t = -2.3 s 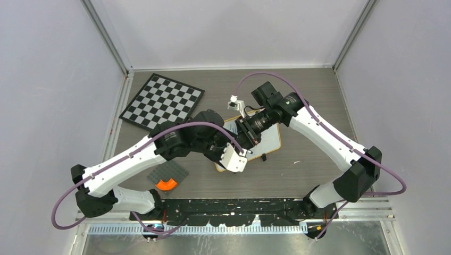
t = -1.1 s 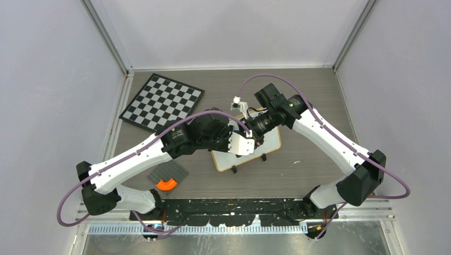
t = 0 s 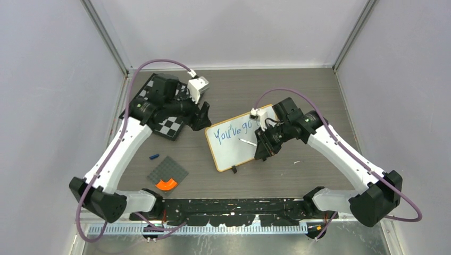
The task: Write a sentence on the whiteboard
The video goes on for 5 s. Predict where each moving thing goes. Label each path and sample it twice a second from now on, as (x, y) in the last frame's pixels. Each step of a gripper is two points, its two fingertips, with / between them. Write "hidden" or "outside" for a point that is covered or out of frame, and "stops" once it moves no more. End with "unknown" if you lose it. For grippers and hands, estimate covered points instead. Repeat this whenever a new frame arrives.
white marker pen: (251, 143) (242, 156) (238, 158) (238, 157) (241, 154) (243, 153) (241, 152) (242, 156) (245, 150) stops
robot's left gripper: (201, 112)/(212, 123) (213, 128)/(219, 132) (217, 130)/(218, 132) stops
robot's right gripper: (256, 158)/(257, 156) (249, 163)/(250, 161) (245, 166)/(246, 163) (246, 166)/(246, 164) (252, 164)/(254, 162) (249, 160)/(251, 158) (250, 163)/(251, 161) (254, 167)/(255, 165) (253, 159)/(254, 156) (254, 158)/(255, 156) (257, 164)/(258, 162)

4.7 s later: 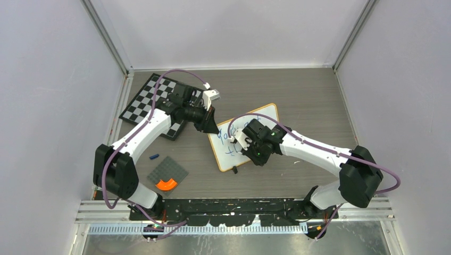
white marker pen: (246, 154) (246, 151) (249, 149) (249, 148) (250, 147) (250, 147) (252, 149) (252, 147) (252, 145) (254, 144) (256, 144)
robot's right gripper: (257, 163)/(258, 161) (256, 162)/(257, 160) (258, 159)/(259, 157) (259, 164)/(260, 162) (259, 157)/(260, 155) (260, 157)/(262, 155) (262, 159)/(263, 157) (262, 159)/(264, 157) (259, 153)/(260, 151) (260, 156)/(261, 154) (265, 156)/(266, 154)

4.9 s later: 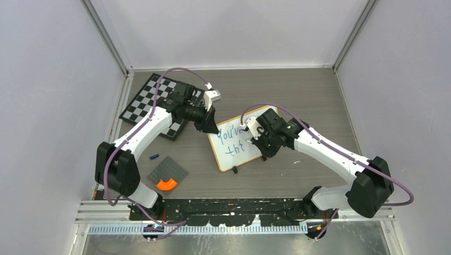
robot's left gripper: (218, 131)/(218, 132) (218, 131)/(218, 132) (217, 131)/(218, 132) (217, 131)/(218, 132) (217, 131)/(218, 132) (217, 131)/(218, 132) (217, 131)/(218, 132) (217, 131)/(218, 132) (217, 131)/(218, 132) (215, 129)/(218, 132) (194, 111)/(203, 120)

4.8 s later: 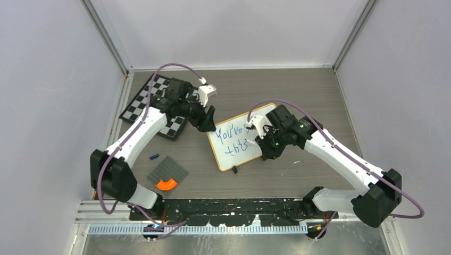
white marker pen: (257, 144) (255, 143) (254, 141) (254, 141) (251, 139) (248, 141) (249, 148) (250, 153) stops
robot's left gripper: (208, 120)/(215, 129) (154, 125)/(163, 131) (152, 153)/(156, 159) (152, 155)/(154, 159) (156, 149)/(157, 150) (193, 128)/(193, 130) (216, 140)/(215, 142) (220, 136)/(219, 139) (222, 139)/(221, 142) (221, 141)/(221, 144) (223, 143)/(222, 145)
robot's right gripper: (264, 157)/(266, 155) (262, 154)/(263, 152) (260, 156)/(262, 154) (260, 156)/(262, 154) (258, 154)/(259, 153) (251, 158)/(252, 156) (248, 163)/(248, 162) (247, 167)/(248, 166) stops

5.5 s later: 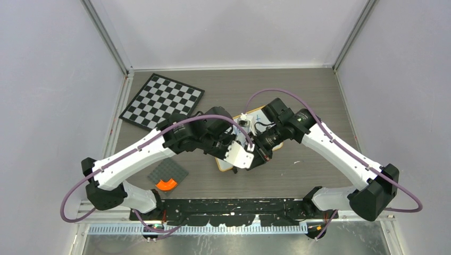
white marker pen: hidden hidden (245, 126) (245, 116) (233, 111) (230, 110) (230, 110) (231, 112) (233, 111) (235, 111) (231, 104)
blue marker cap: hidden hidden (237, 122) (236, 112) (225, 106) (223, 105) (223, 105) (225, 106) (226, 105) (228, 106) (224, 99)
robot's left gripper: (227, 146)/(227, 149) (230, 148)/(230, 151) (229, 133)/(228, 145) (205, 101)/(211, 105) (215, 90)/(216, 90) (225, 100)/(225, 100) (226, 101)/(226, 101) (230, 103)/(230, 103) (231, 102)/(231, 102) (233, 103)/(233, 103) (224, 93)/(224, 93)
robot's right gripper: (247, 168)/(247, 166) (247, 169)/(248, 167) (249, 153)/(250, 152) (252, 129)/(253, 127) (235, 130)/(236, 129) (230, 130)/(231, 129) (230, 129)/(230, 128) (231, 133)/(231, 132) (232, 131)/(233, 130) (235, 131)/(235, 130) (231, 121)/(232, 120)

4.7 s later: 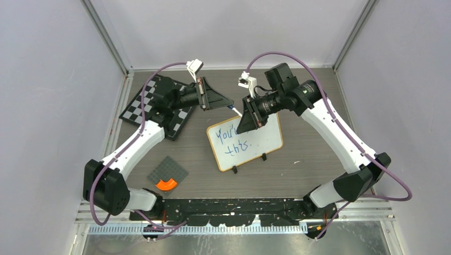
white marker pen: (237, 111) (226, 97) (225, 93) (224, 87) (222, 86) (214, 92) (200, 108) (196, 130) (193, 151) (196, 153) (197, 153)
blue marker cap: (230, 106) (219, 92) (219, 87) (219, 81) (217, 80) (208, 83) (195, 87) hidden hidden hidden (199, 142)
robot's left gripper: (234, 103)/(235, 103) (216, 83)/(216, 82) (210, 84)/(210, 79) (223, 93)/(223, 89) (227, 89)/(227, 87) (221, 91)/(221, 90) (194, 112)/(195, 112) (192, 141)/(194, 140) (194, 149)/(196, 149) (190, 146)/(199, 147) (162, 102)/(181, 104)
robot's right gripper: (236, 132)/(237, 131) (228, 117)/(229, 115) (225, 115)/(226, 114) (222, 107)/(223, 107) (219, 108)/(220, 108) (222, 110)/(230, 106) (256, 105)/(269, 100) (267, 117)/(281, 112) (267, 118)/(282, 114) (268, 118)/(283, 113) (291, 98)/(308, 99)

